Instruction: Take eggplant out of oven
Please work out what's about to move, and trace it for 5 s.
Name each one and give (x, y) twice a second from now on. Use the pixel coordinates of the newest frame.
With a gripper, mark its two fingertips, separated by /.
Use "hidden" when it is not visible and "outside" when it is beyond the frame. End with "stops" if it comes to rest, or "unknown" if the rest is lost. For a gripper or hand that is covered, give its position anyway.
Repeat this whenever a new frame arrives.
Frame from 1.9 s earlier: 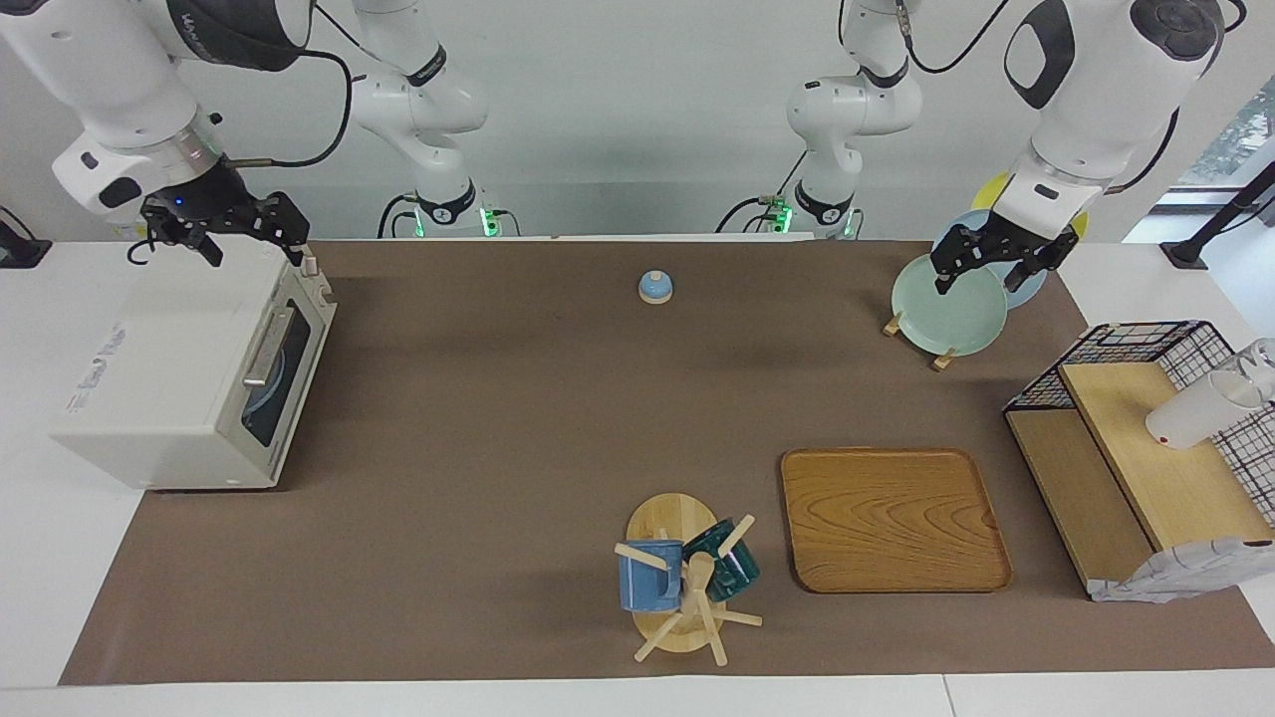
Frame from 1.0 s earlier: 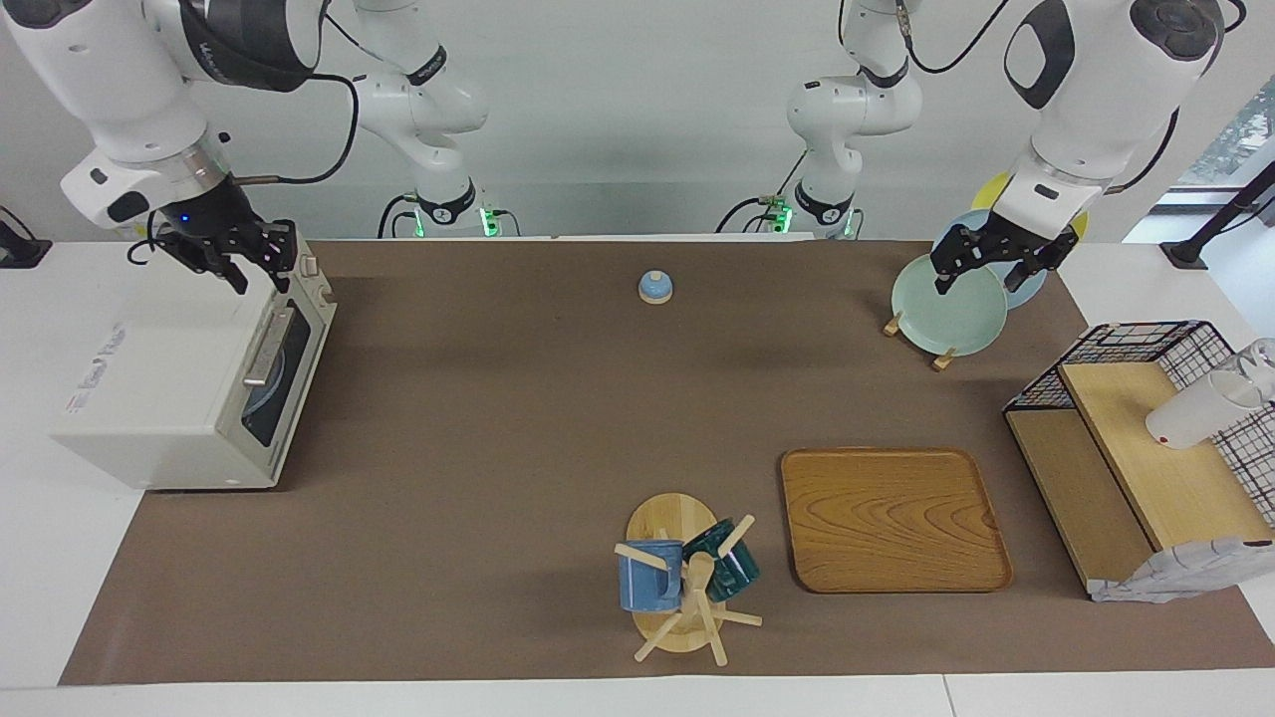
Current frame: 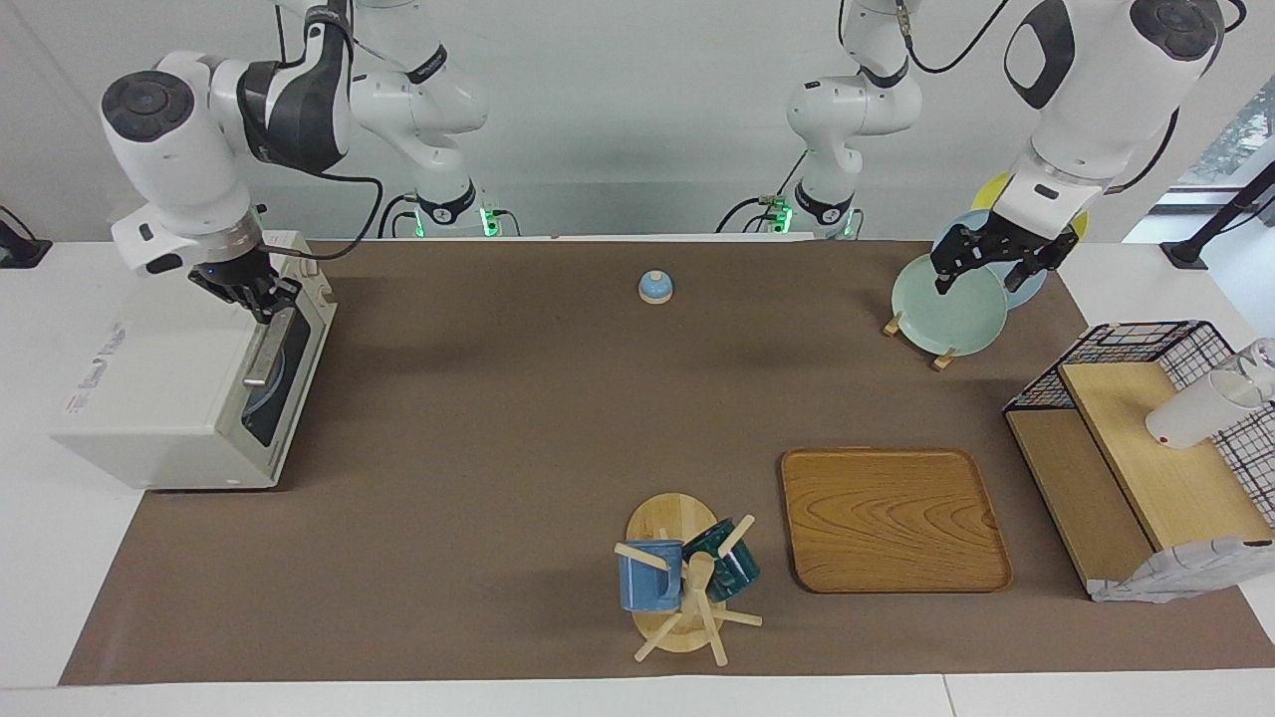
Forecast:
toaster oven door: (281, 376) (281, 376) (298, 384) (331, 397) (345, 402) stops
light blue plate: (277, 382) (277, 382) (277, 382) (277, 382) (277, 382) (277, 382) (277, 382) (281, 382) (293, 381) (354, 371) (511, 353)
dark purple eggplant: hidden hidden (231, 382) (245, 383) (263, 384) (265, 384) (265, 384) (265, 384) (282, 381) (344, 371) (500, 351)
robot's right gripper: (267, 334)/(268, 335) (268, 338)/(268, 339) (338, 359)/(339, 360) (389, 401)/(390, 401) (402, 418)/(403, 418) (355, 375)/(389, 383) (329, 363)/(366, 371) (331, 371)/(349, 373) (347, 369)/(349, 369) (452, 346)/(453, 346) (593, 349)/(594, 349)

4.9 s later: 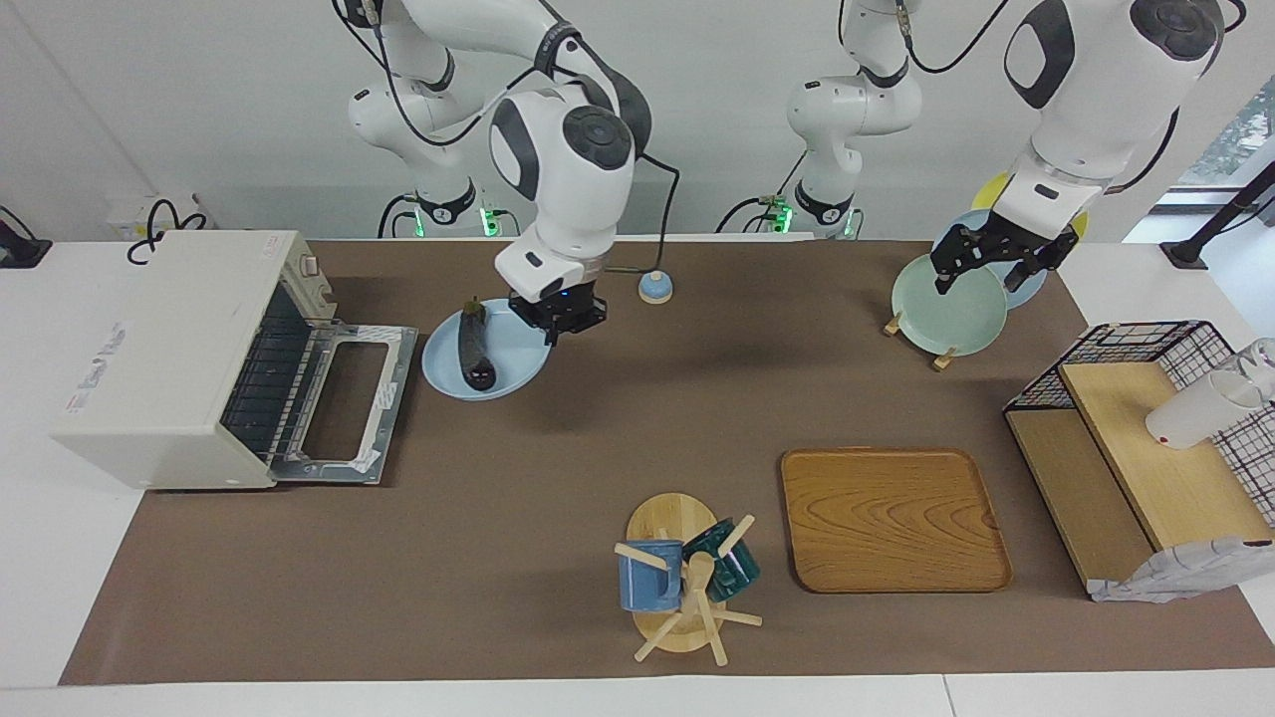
toaster oven door: (347, 402) (347, 402) (347, 402) (347, 402) (347, 402) (347, 402) (347, 402) (314, 391) (287, 380) stops
light blue plate: (486, 351) (581, 361) (642, 385) (651, 395) stops
dark purple eggplant: (474, 349) (570, 359) (622, 383) (632, 385) (676, 376) stops
robot's left gripper: (946, 289)/(1011, 285) (946, 289)/(1011, 285) (946, 289)/(1011, 285) (946, 289)/(1011, 285) (946, 289)/(1011, 285) (939, 289)/(1004, 286) (930, 282)/(995, 280) (826, 310)/(888, 310) (685, 347)/(739, 345) (659, 353)/(710, 352) (647, 365)/(694, 363)
robot's right gripper: (553, 342)/(554, 342) (674, 365)/(675, 365) (700, 384)/(702, 384) (688, 379)/(713, 382) (538, 387)/(548, 389) (439, 393)/(440, 393) (408, 402)/(408, 402) (389, 386)/(390, 386) (271, 336)/(272, 336) (258, 270)/(297, 272) (251, 263)/(322, 266)

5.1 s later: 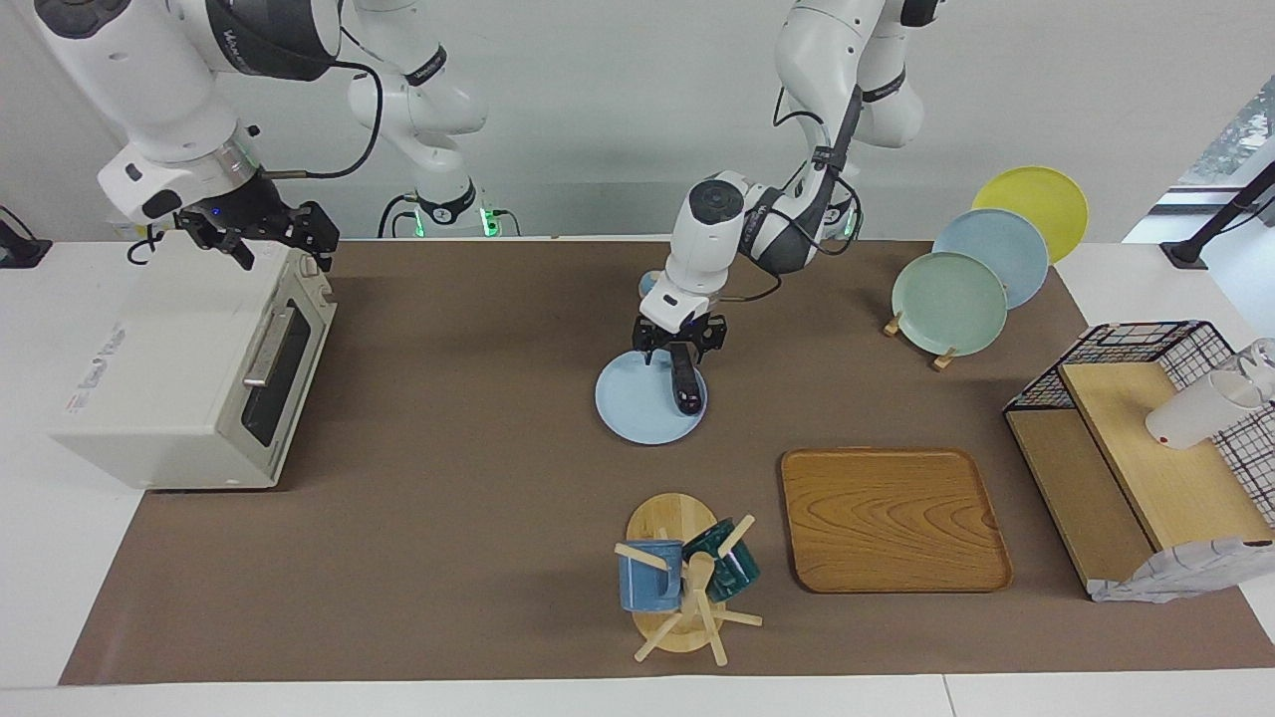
dark purple eggplant: (683, 374) (683, 374) (684, 379) (756, 405) (892, 448) (909, 500) (891, 515) (861, 519) (820, 514) stops
robot's left gripper: (647, 366)/(694, 364) (655, 372)/(685, 371) (664, 376)/(681, 375) (739, 400)/(757, 396) (889, 441)/(906, 437) (895, 502)/(912, 498) (886, 508)/(904, 506) (894, 472)/(949, 466) (948, 342)/(1010, 336) (924, 288)/(984, 283) (925, 285)/(985, 280)

